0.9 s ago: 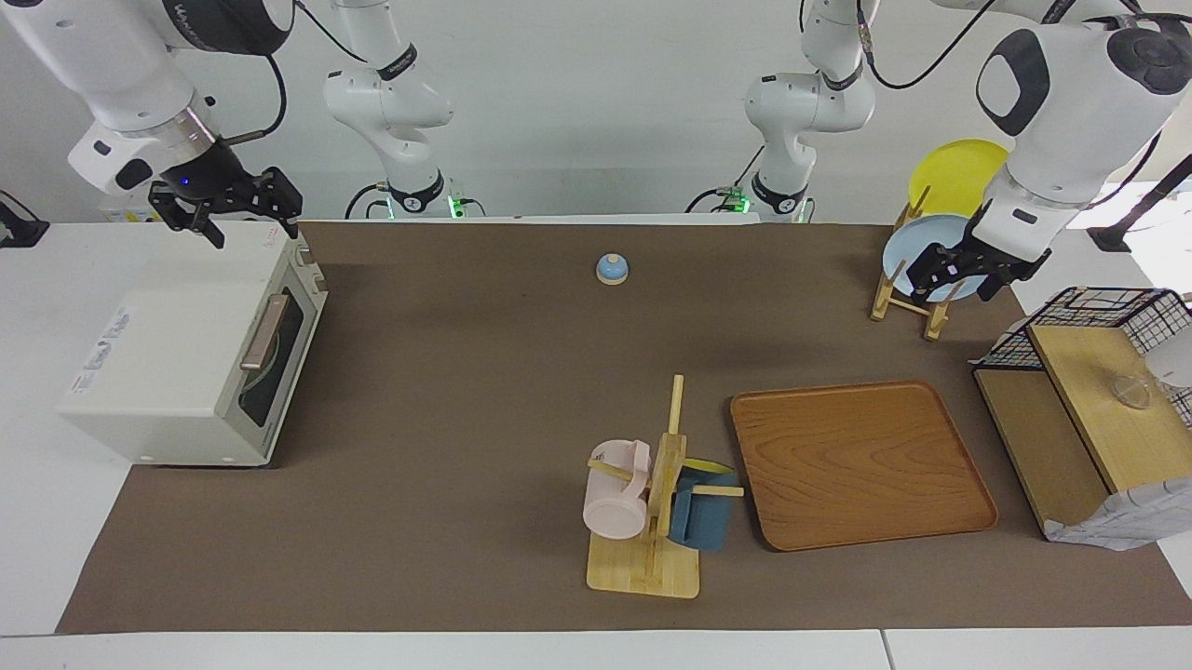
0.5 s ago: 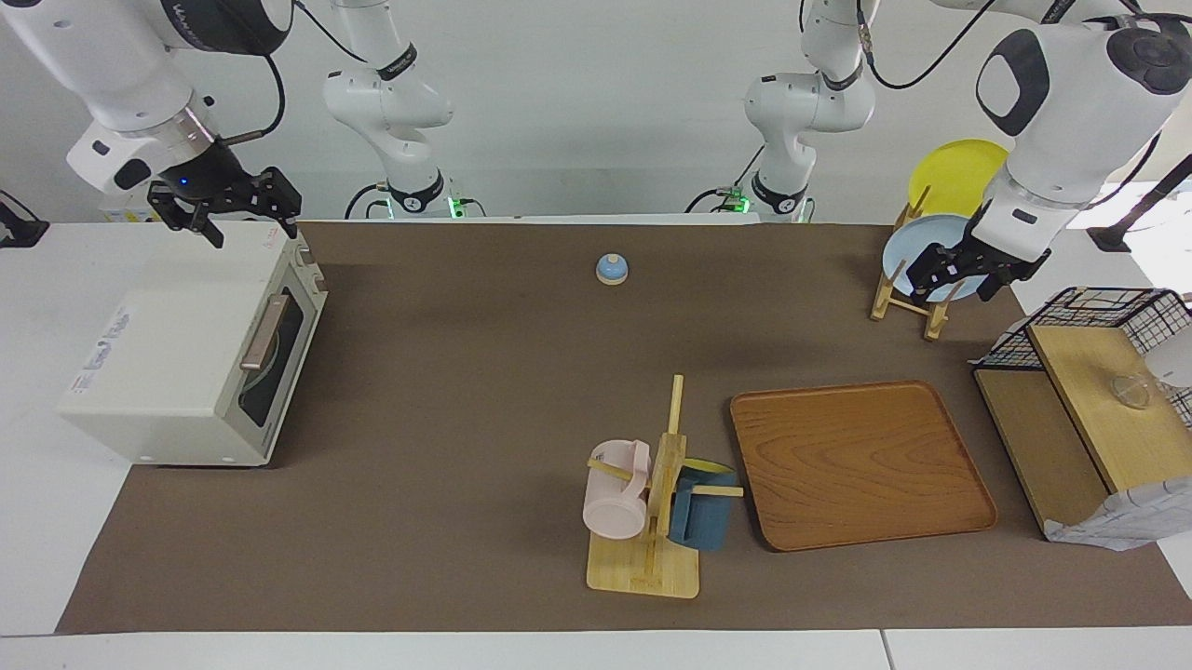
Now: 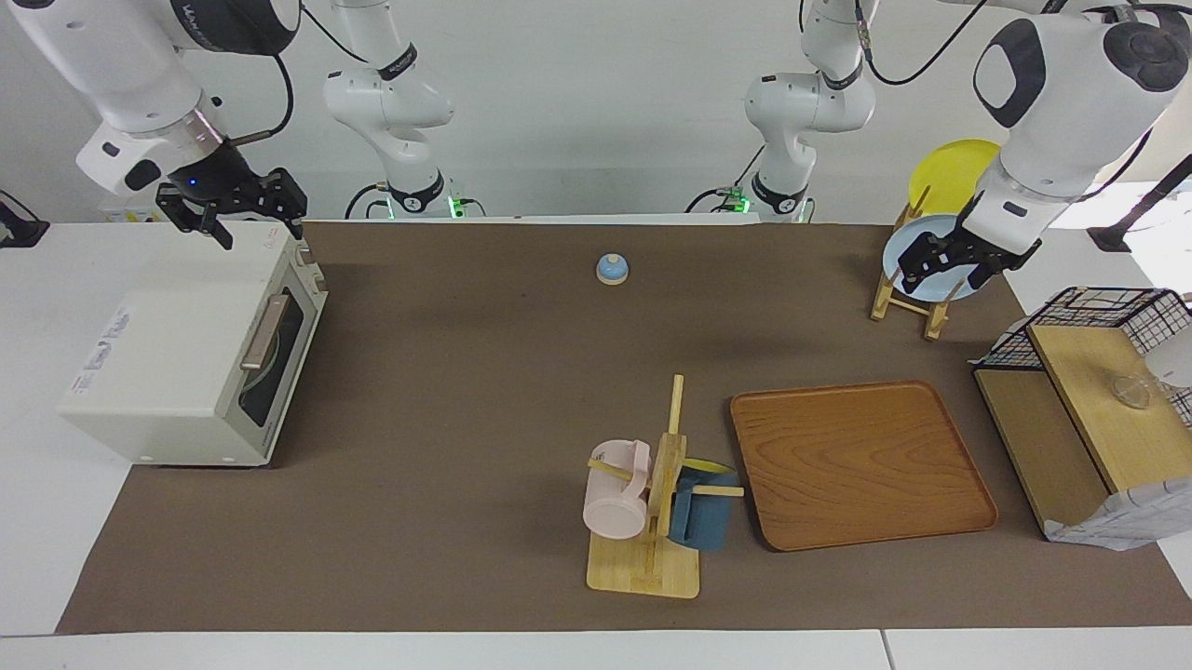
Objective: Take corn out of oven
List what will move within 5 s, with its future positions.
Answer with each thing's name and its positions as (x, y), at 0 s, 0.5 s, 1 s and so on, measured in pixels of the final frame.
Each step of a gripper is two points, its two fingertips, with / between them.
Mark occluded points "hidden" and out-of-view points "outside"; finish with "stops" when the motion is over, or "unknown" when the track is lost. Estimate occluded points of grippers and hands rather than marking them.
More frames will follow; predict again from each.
oven door with glass window: (276, 361) (276, 361) (276, 361) (278, 362) (292, 366) (329, 377) (340, 384) stops
pale green plate: hidden hidden hidden hidden (246, 357) (260, 357) (269, 360) (279, 365) (279, 365) (294, 366) (351, 368)
yellow corn cob: hidden hidden hidden hidden (238, 356) (260, 352) (272, 355) (277, 359) (277, 359) (291, 359) (344, 359)
robot's right gripper: (232, 244)/(296, 236) (265, 289)/(274, 288) (272, 316)/(273, 316) (272, 320)/(272, 320) (312, 332)/(312, 331) (381, 389)/(381, 389) (393, 391)/(410, 391) (334, 350)/(371, 355) (322, 356)/(353, 358) (327, 361)/(335, 361) (403, 347)/(405, 347)

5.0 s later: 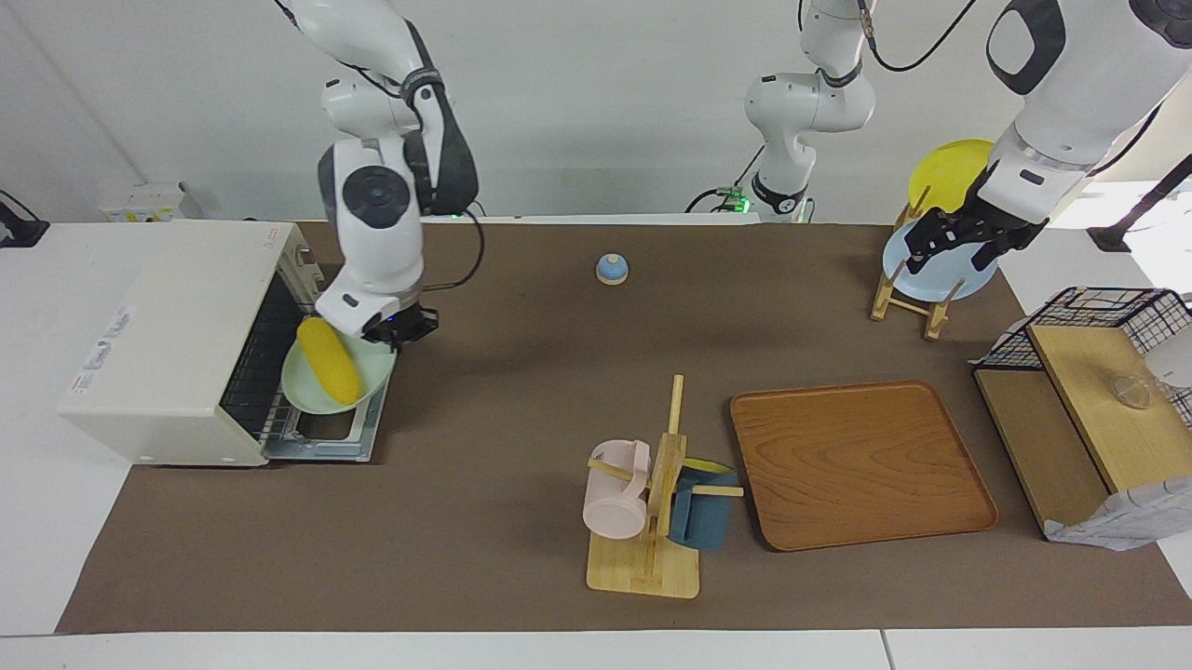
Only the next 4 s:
oven door with glass window: (341, 385) (341, 385) (341, 385) (341, 385) (341, 385) (341, 385) (341, 385) (331, 379) (303, 370)
pale green plate: (337, 369) (533, 364) (608, 377) stops
yellow corn cob: (330, 359) (528, 359) (609, 373) (618, 378) (618, 378) (631, 382) (801, 426) (866, 453) (868, 455)
robot's left gripper: (914, 268)/(976, 263) (914, 268)/(976, 263) (904, 278)/(964, 271) (734, 358)/(785, 350) (603, 373)/(650, 366) (612, 390)/(641, 385) (766, 432)/(795, 428) (847, 454)/(893, 451) (873, 401)/(929, 394)
robot's right gripper: (390, 350)/(393, 349) (606, 354)/(608, 355) (662, 371)/(676, 373) (571, 386)/(592, 388) (411, 393)/(412, 393) (404, 394)/(405, 394) (394, 397)/(395, 397) (380, 390)/(381, 390) (321, 367)/(323, 367)

